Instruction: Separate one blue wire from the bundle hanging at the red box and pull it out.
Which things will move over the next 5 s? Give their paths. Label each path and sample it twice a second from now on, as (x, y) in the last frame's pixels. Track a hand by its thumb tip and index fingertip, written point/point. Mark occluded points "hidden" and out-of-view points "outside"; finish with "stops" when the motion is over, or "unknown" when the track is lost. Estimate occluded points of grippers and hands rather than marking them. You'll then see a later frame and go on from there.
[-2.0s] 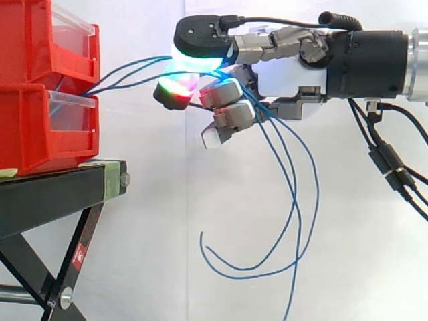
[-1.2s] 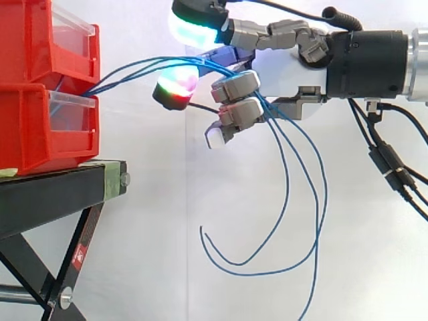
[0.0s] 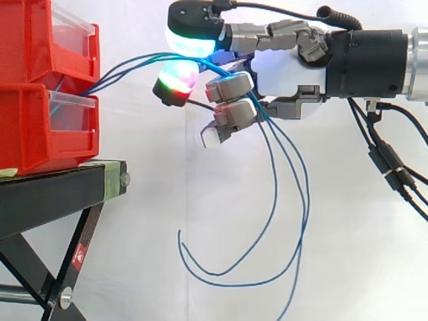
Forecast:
blue wire: (202, 144) (199, 148) (211, 147) (199, 145) (201, 148) (210, 145) (222, 139) (221, 143) (201, 148) (202, 149) (210, 149)
blue wire: (220, 161) (219, 166) (227, 158) (221, 162) (226, 164) (234, 163) (244, 160) (232, 160) (211, 167) (217, 168) (230, 167)
blue wire: (227, 145) (226, 145) (229, 148) (215, 147) (227, 146) (238, 146) (253, 147) (243, 148) (224, 147) (223, 147) (232, 146)
five-fingered robot hand: (176, 45)/(177, 77) (176, 46)/(177, 77) (177, 49)/(177, 80) (181, 61)/(175, 82) (182, 59)/(175, 82) (176, 39)/(175, 80) (175, 44)/(177, 78) (175, 46)/(177, 78) (176, 49)/(177, 79) (177, 50)/(176, 80) (177, 44)/(175, 80)

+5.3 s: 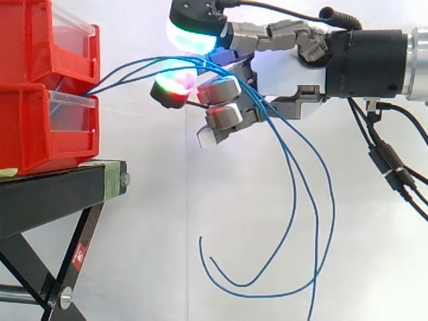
blue wire: (215, 150) (217, 150) (210, 149) (207, 149) (206, 149) (205, 148) (204, 148) (200, 153) (207, 153) (213, 146) (209, 148)
blue wire: (237, 167) (240, 169) (221, 171) (219, 174) (221, 176) (219, 175) (219, 174) (221, 177) (230, 178) (231, 176) (220, 181)
blue wire: (237, 146) (244, 146) (230, 148) (221, 148) (217, 148) (224, 147) (228, 147) (219, 147) (231, 146) (241, 146) (227, 146)
five-fingered robot hand: (177, 40)/(175, 80) (176, 46)/(174, 81) (176, 51)/(173, 81) (180, 60)/(172, 83) (182, 67)/(171, 83) (179, 59)/(171, 82) (176, 53)/(172, 82) (179, 60)/(171, 83) (177, 52)/(172, 82) (175, 48)/(173, 80) (175, 53)/(173, 82)

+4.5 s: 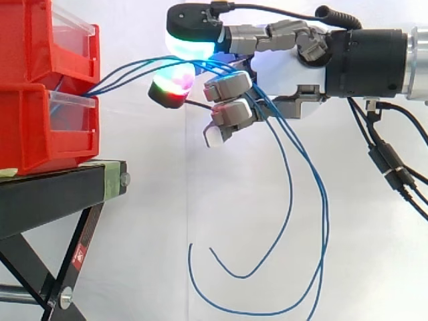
blue wire: (213, 146) (209, 148) (198, 147) (205, 147) (211, 147) (218, 146) (221, 148) (223, 148) stops
blue wire: (231, 176) (220, 181) (213, 185) (217, 185) (220, 185) (223, 185) (224, 183) stops
blue wire: (241, 146) (227, 146) (223, 146) (225, 146) (227, 146) (229, 146) (228, 145) (229, 145) (232, 144) stops
five-fingered robot hand: (175, 48)/(173, 80) (175, 53)/(173, 82) (177, 56)/(172, 82) (176, 55)/(172, 81) (176, 55)/(171, 80) (176, 54)/(171, 80) (177, 47)/(172, 78) (176, 43)/(172, 77) (175, 40)/(172, 76) stops

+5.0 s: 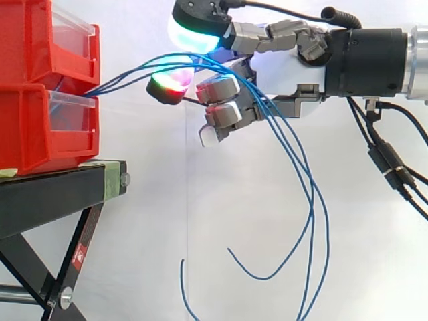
blue wire: (226, 146) (231, 146) (225, 148) (212, 150) (188, 153) (188, 160) (188, 160) (188, 161) (192, 162) stops
blue wire: (227, 182) (235, 182) (235, 182) (230, 182) (164, 192) (143, 197) (138, 198) (135, 198) stops
blue wire: (234, 144) (244, 145) (244, 146) (236, 145) (206, 144) (206, 143) (208, 142) (209, 143) (213, 143) (216, 144) (212, 143)
five-fingered robot hand: (178, 39)/(172, 76) (176, 45)/(171, 77) (175, 48)/(171, 77) (173, 50)/(171, 76) (173, 47)/(167, 71) (173, 47)/(167, 70) (172, 47)/(166, 70) (173, 47)/(167, 72) (176, 48)/(171, 74) stops

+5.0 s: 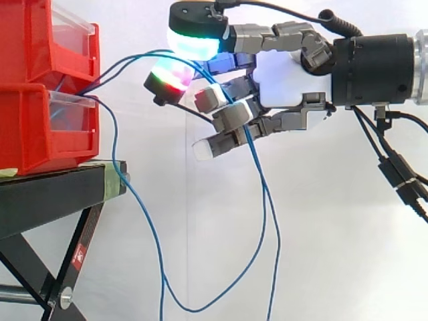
blue wire: (192, 162) (193, 164) (194, 165) (195, 166) (196, 167) (196, 165) (197, 167) stops
five-fingered robot hand: (178, 47)/(171, 75) (178, 48)/(172, 77) (178, 51)/(172, 79) (177, 54)/(171, 82) (177, 56)/(170, 83) (177, 55)/(169, 81) (177, 51)/(168, 81) (179, 47)/(168, 80) (179, 49)/(168, 81) (176, 55)/(168, 82) (177, 58)/(167, 83)

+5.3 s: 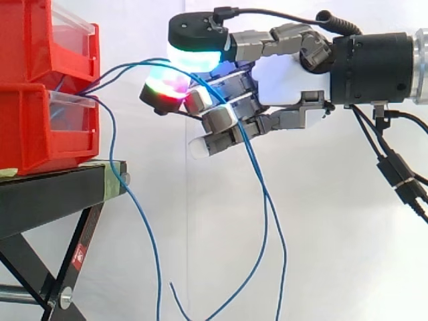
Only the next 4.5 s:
blue wire: (194, 169) (189, 169) (196, 163) (203, 157) (207, 158) (210, 162) (213, 165) (209, 165) (202, 163) (199, 162)
blue wire: (215, 148) (203, 149) (208, 149) (214, 148) (218, 147) (221, 146) (225, 145) (221, 145) (215, 146) (212, 147)
five-fingered robot hand: (177, 59)/(166, 83) (181, 74)/(160, 85) (178, 69)/(161, 85) (176, 64)/(161, 85) (175, 60)/(162, 83) (175, 57)/(164, 81) (175, 53)/(166, 79) (176, 57)/(165, 80) (177, 63)/(163, 82) (177, 66)/(162, 84)

